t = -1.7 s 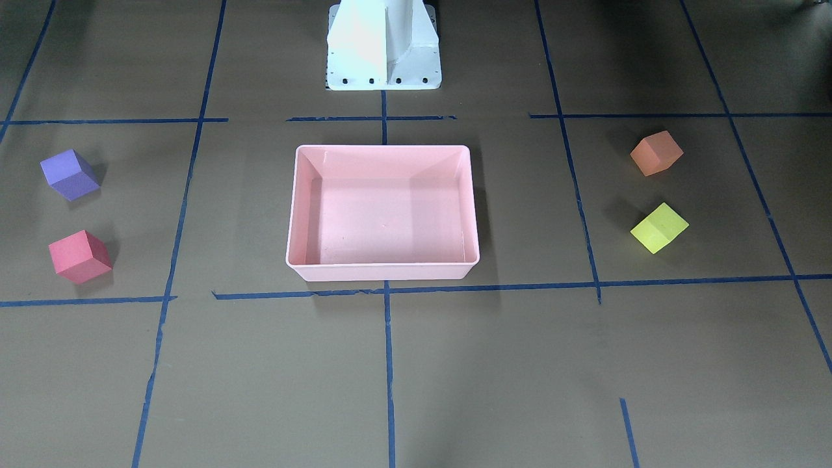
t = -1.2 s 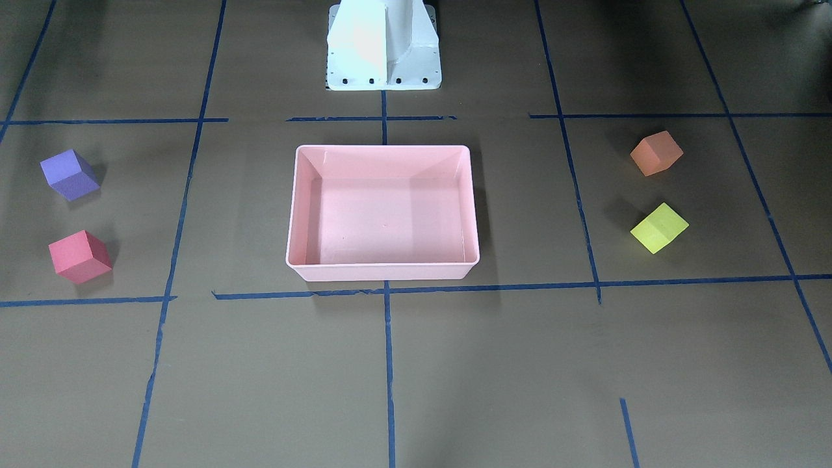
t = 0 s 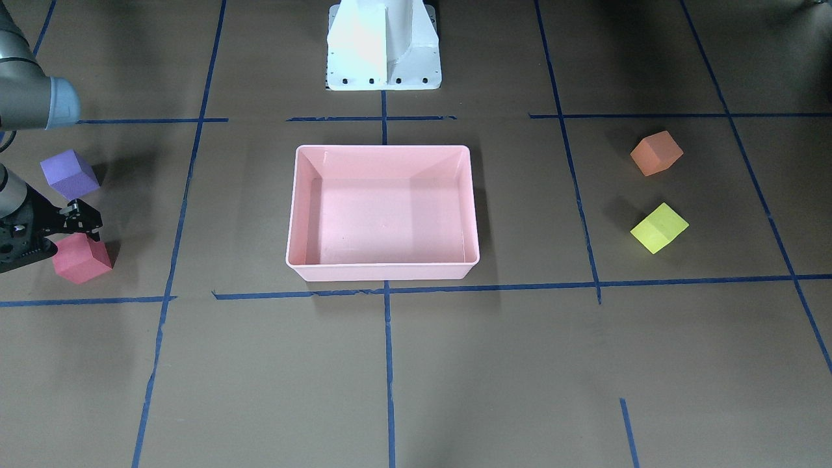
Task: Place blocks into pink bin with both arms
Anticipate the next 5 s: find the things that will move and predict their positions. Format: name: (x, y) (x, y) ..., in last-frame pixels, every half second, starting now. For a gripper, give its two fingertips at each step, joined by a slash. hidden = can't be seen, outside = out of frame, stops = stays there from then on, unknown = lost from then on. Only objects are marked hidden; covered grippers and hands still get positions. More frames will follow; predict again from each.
red block: (82, 259) (90, 261) (98, 263) (166, 254) (265, 238) (364, 223) (379, 231) (391, 240) (402, 249) stops
robot's left gripper: outside/(831, 99) outside/(830, 99) outside/(830, 99) outside/(830, 99) outside/(830, 104) outside/(828, 122) outside/(807, 153) (758, 205)/(714, 177) (724, 231)/(684, 201) (701, 238)/(664, 208) (677, 233)/(641, 206)
robot's right gripper: (95, 238)/(42, 255) (109, 245)/(64, 260) (115, 252)/(79, 265) (171, 252)/(135, 261) (300, 223)/(265, 221) (376, 189)/(334, 181) (355, 172)/(302, 166) (252, 189)/(193, 194) (149, 201)/(85, 216) (128, 202)/(63, 216) (124, 202)/(59, 216)

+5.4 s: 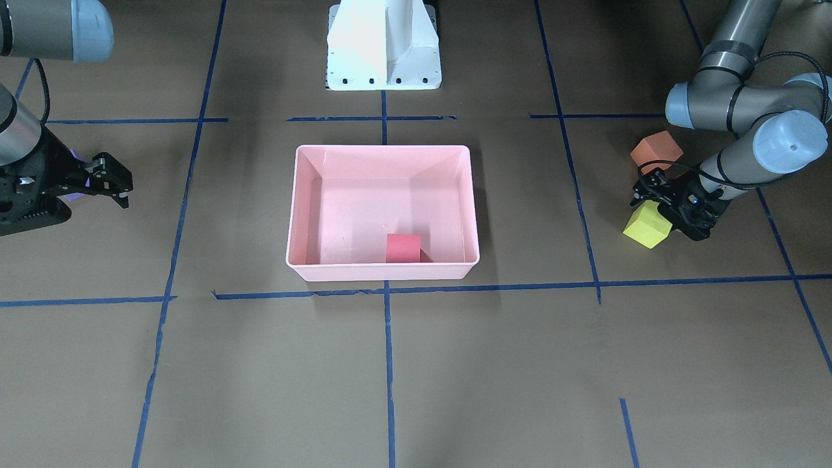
yellow block: (647, 224) (634, 229) (601, 231) (544, 221) (486, 213) (445, 208) stops
purple block: (70, 174) (70, 174) (70, 174) (70, 174) (70, 174) (70, 174) (70, 174) (84, 176) (135, 183) (185, 190) (235, 191)
robot's left gripper: (665, 232)/(632, 206) (648, 234)/(625, 217) (613, 234)/(588, 221) (523, 195)/(493, 187) (458, 168)/(412, 161) (455, 165)/(404, 158) (455, 164)/(403, 157) (457, 164)/(406, 156) (475, 162)/(424, 150) (532, 171)/(483, 151) (610, 185)/(565, 157)
robot's right gripper: (123, 202)/(58, 216) (117, 199)/(53, 213) (86, 177)/(21, 194) (47, 156)/outside (37, 144)/outside (64, 147)/(16, 167) (79, 151)/(33, 171) (85, 162)/(52, 177) (119, 172)/(90, 182) (190, 185)/(160, 190) (291, 164)/(258, 164)

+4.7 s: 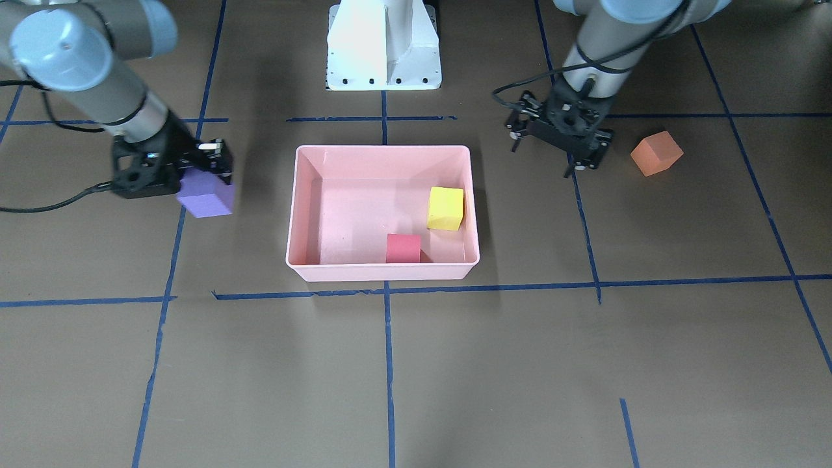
purple block: (205, 192) (256, 190) (306, 189) (341, 187) stops
orange block: (657, 152) (657, 152) (657, 152) (657, 152) (657, 152) (657, 152) (658, 153) (659, 153) (649, 152) (619, 149) (551, 146)
robot's left gripper: (565, 178)/(517, 155) (632, 187)/(588, 157) (665, 182)/(624, 152) (701, 157)/(655, 146) (705, 145)/(665, 149) (691, 144)/(652, 150) (684, 155)/(647, 160) (674, 158)/(639, 162) (658, 159)/(636, 160) (631, 163)/(609, 161) (574, 164)/(547, 161)
robot's right gripper: (231, 179)/(200, 183) (325, 153)/(292, 152) (361, 146)/(312, 143) (321, 150)/(269, 150) (282, 159)/(228, 162) (270, 158)/(216, 161) (263, 160)/(210, 162) (262, 160)/(208, 162) (261, 161)/(207, 163) (247, 165)/(192, 170) (166, 176)/(106, 188)

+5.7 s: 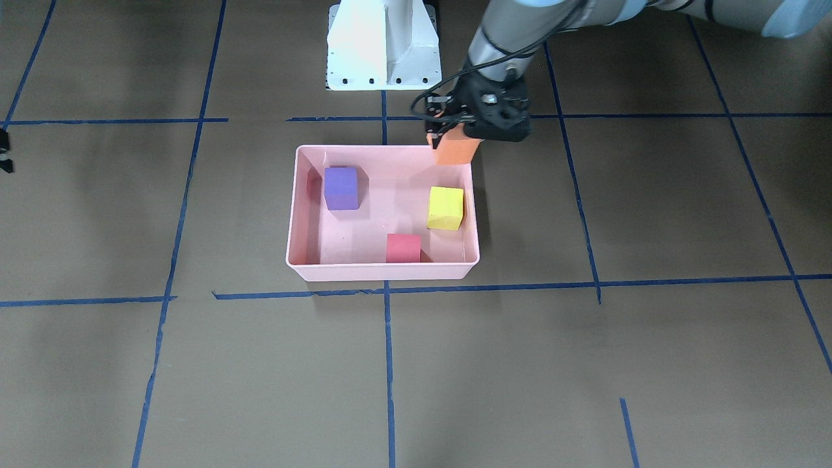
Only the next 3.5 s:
orange block: (454, 143) (406, 172) (374, 192) stops
robot's left gripper: (462, 154)/(433, 152) (421, 171)/(381, 168) (476, 174)/(425, 164) (651, 215)/(597, 196) outside/(780, 174) outside/(821, 135) outside/(826, 126) outside/(826, 125)
robot's right gripper: (8, 168)/outside outside outside outside outside outside stops

